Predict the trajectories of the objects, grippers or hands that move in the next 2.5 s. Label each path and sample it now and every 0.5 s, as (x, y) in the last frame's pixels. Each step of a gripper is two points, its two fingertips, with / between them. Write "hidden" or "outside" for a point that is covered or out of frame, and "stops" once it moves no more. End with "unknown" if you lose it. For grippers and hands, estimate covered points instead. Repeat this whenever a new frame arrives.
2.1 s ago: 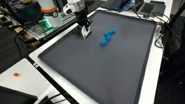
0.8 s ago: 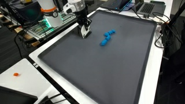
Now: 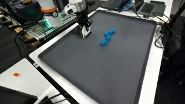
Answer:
gripper: (87, 31)/(88, 31) (87, 31)/(88, 31) (85, 30)/(91, 31) (82, 25)/(93, 26) (81, 17)/(93, 16) (86, 10)/(99, 6)

